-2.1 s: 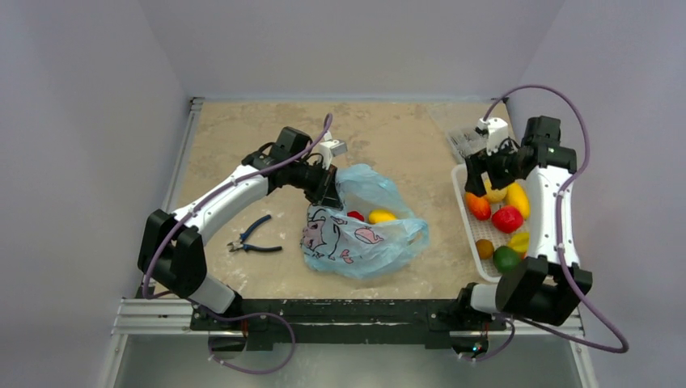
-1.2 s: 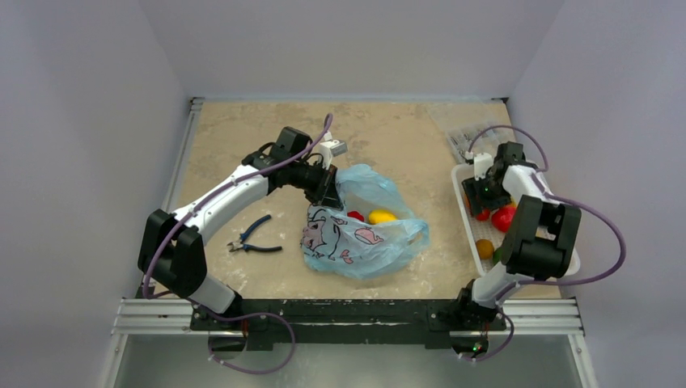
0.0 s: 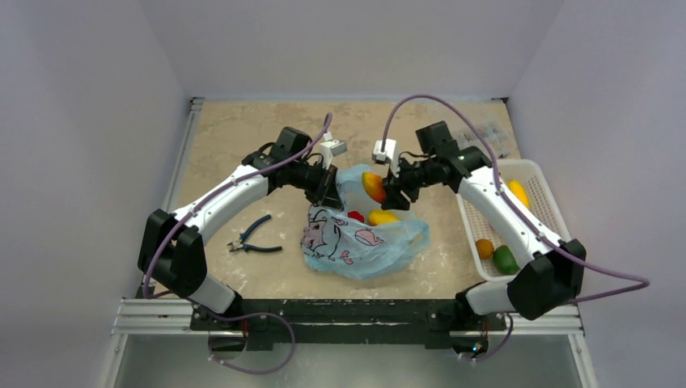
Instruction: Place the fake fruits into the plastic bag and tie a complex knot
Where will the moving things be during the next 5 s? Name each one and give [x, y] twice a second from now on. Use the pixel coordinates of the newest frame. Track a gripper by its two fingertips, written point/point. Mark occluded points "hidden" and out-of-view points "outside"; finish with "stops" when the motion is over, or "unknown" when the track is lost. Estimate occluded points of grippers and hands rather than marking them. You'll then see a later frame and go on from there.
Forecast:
light blue printed plastic bag: [362, 225] [362, 225] [362, 225] [362, 225] [360, 222] [360, 222] [360, 224] [360, 224] [359, 221] [362, 209] [360, 210]
orange-red mango: [375, 188] [370, 194] [364, 201] [361, 204] [361, 202] [368, 203] [374, 206] [376, 208] [376, 208] [382, 211] [384, 225]
yellow oval fruit: [383, 219] [383, 219] [383, 219] [383, 219] [387, 221] [390, 229] [389, 236] [388, 238] [387, 238] [383, 237] [370, 247]
robot's left gripper: [344, 207]/[344, 208] [345, 207]/[345, 207] [344, 208]/[345, 208] [344, 207]/[344, 208] [345, 199]/[346, 199] [326, 166]/[342, 178] [328, 211]/[325, 252] [407, 263]/[391, 287] [418, 268]/[394, 288] [389, 242]/[389, 243] [299, 164]/[300, 165]
robot's right gripper: [383, 205]/[386, 191] [373, 226]/[376, 205] [376, 204]/[380, 186] [377, 190]/[385, 166] [376, 192]/[377, 191] [391, 198]/[392, 197] [392, 199]/[393, 198] [390, 202]/[391, 202] [388, 199]/[389, 199] [392, 187]/[393, 187] [413, 158]/[413, 157]

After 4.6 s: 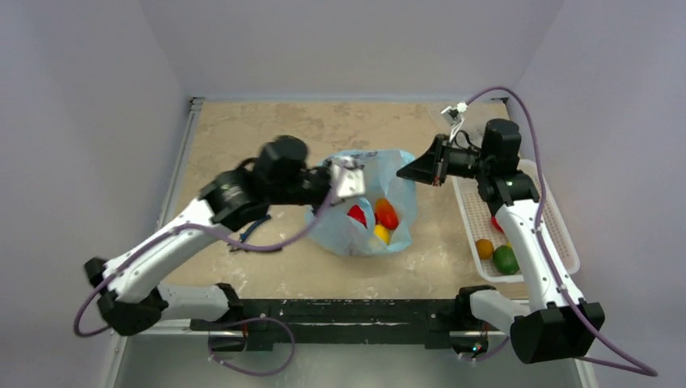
light blue printed plastic bag: [364, 204] [358, 213] [363, 208] [378, 206] [380, 211] [379, 214] [376, 214] [372, 213] [368, 211] [364, 206] [365, 204]
orange-red mango: [386, 213] [383, 230] [387, 224] [393, 217] [396, 216] [397, 219] hidden hidden hidden hidden hidden
yellow oval fruit: [382, 236] [366, 252] [366, 248] [380, 236] [383, 236] [383, 238] [381, 240] [377, 242] [373, 244] [368, 243] [368, 238]
robot's left gripper: [358, 198]/[358, 199] [293, 170]/[293, 170] [276, 151]/[287, 170] [310, 132]/[319, 169] [408, 128]/[413, 161] [440, 154]/[438, 185] [436, 180]/[436, 182] [414, 183]/[415, 183] [411, 174]/[411, 174] [411, 165]/[411, 166] [332, 126]/[343, 153]
robot's right gripper: [397, 172]/[397, 172] [414, 164]/[414, 164] [415, 150]/[416, 150] [417, 147]/[417, 146] [418, 150]/[419, 150] [418, 153]/[419, 152] [419, 154]/[419, 153] [417, 172]/[433, 151] [400, 191]/[413, 160] [391, 191]/[392, 188] [389, 191]/[390, 189]

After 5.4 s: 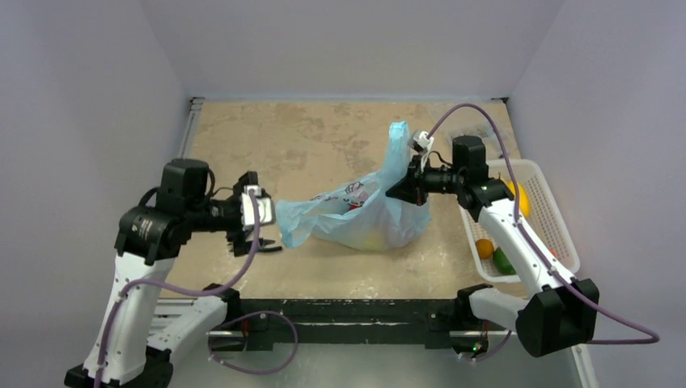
yellow oval fruit: [370, 238] [370, 237] [370, 236] [370, 235] [365, 238] [359, 248] [375, 244] [378, 244] [381, 245] [371, 240] [368, 240]
robot's left gripper: [272, 197]/[276, 239] [289, 208]/[290, 245] [299, 213]/[296, 242] [314, 206]/[311, 231] [333, 224]/[333, 225] [320, 143]/[321, 143] [295, 155]/[306, 152] [286, 138]/[304, 167] [316, 143]/[320, 178] [335, 153]/[335, 155] [318, 156]/[318, 157]
robot's right gripper: [386, 192]/[387, 191] [387, 184]/[387, 183] [387, 183]/[387, 182] [387, 184]/[388, 183] [387, 185]/[388, 185] [394, 186]/[395, 185] [412, 189]/[413, 188] stops

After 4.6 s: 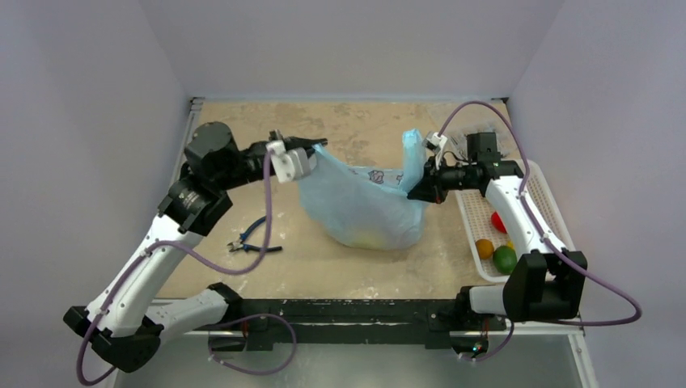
yellow oval fruit: [367, 238] [369, 240] [370, 242] [365, 242] [362, 241] [363, 242] [362, 242] [360, 241] [355, 238] stops
robot's left gripper: [326, 140]/[327, 141] [310, 157]/[310, 158] [311, 149]/[312, 149] [312, 143]/[313, 144] [315, 141]/[315, 142] [279, 131]/[291, 169] [316, 176]/[321, 202] [327, 174]/[330, 185] [319, 169]/[320, 169] [318, 178]/[318, 179] [313, 174]/[313, 174]
robot's right gripper: [409, 195]/[409, 194] [417, 192]/[417, 191] [416, 171]/[431, 148] [351, 162]/[356, 128] [319, 196]/[320, 185] [325, 201]/[325, 199] [328, 201]/[327, 200] [331, 205]/[331, 202] [364, 203]/[364, 195] [370, 208]/[370, 191] [391, 181]/[401, 140]

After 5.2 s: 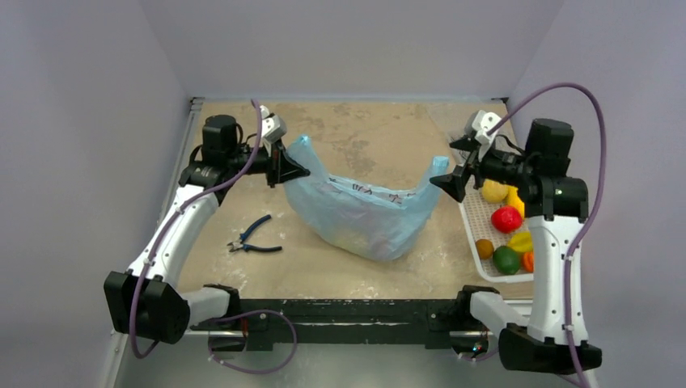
light blue printed plastic bag: [363, 209] [362, 208] [359, 207] [357, 206] [358, 205] [355, 206] [349, 221] [347, 229] [349, 226] [351, 217] [355, 216]
yellow oval fruit: [349, 237] [348, 237] [344, 236] [340, 234] [342, 235] [346, 235] [342, 250] [342, 256] hidden hidden hidden
robot's left gripper: [310, 170]/[310, 171] [308, 164]/[309, 165] [309, 160]/[310, 160] [310, 158]/[310, 159] [308, 158]/[308, 158] [324, 183]/[324, 184] [355, 202]/[354, 203] [358, 201]/[357, 203] [331, 196]/[331, 197] [335, 186]/[335, 187] [330, 183]/[324, 191]
robot's right gripper: [429, 179]/[448, 145] [431, 217]/[438, 183] [413, 223]/[411, 189] [413, 231]/[412, 198] [404, 220]/[412, 195] [392, 187]/[392, 185] [364, 196]/[365, 194] [363, 212]/[363, 211] [386, 192]/[386, 190] [391, 198]/[392, 197] [388, 206]/[396, 190]

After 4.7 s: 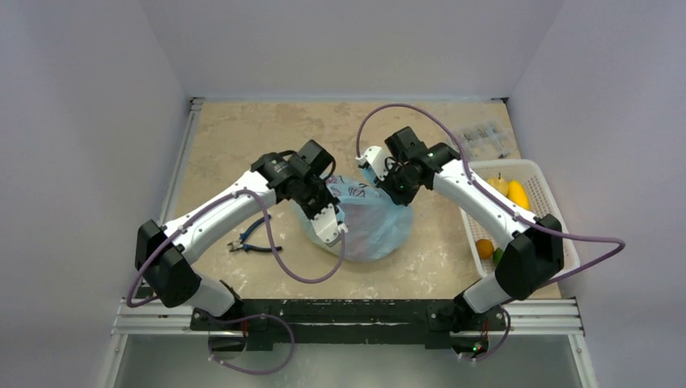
light blue printed plastic bag: [357, 217] [354, 215] [352, 214] [348, 214] [344, 220] stops
yellow oval fruit: hidden [331, 233] [331, 233] [327, 233] [340, 250] stops
robot's left gripper: [327, 200]/[327, 201] [319, 171]/[313, 187] [315, 174]/[313, 201] [326, 185]/[326, 187] [356, 195]/[356, 196] [360, 193]/[360, 194] [366, 192]/[366, 193] [345, 164]/[342, 188] [351, 145]/[349, 165] [358, 166]/[356, 173] [343, 170]/[343, 171]
robot's right gripper: [395, 202]/[396, 200] [394, 202]/[404, 184] [395, 211]/[402, 198] [388, 195]/[389, 194] [367, 196]/[368, 195] [362, 214]/[364, 195] [360, 212]/[361, 200] [362, 204]/[362, 203] [365, 208]/[365, 206] [365, 210]/[365, 208] [362, 203]/[362, 201]

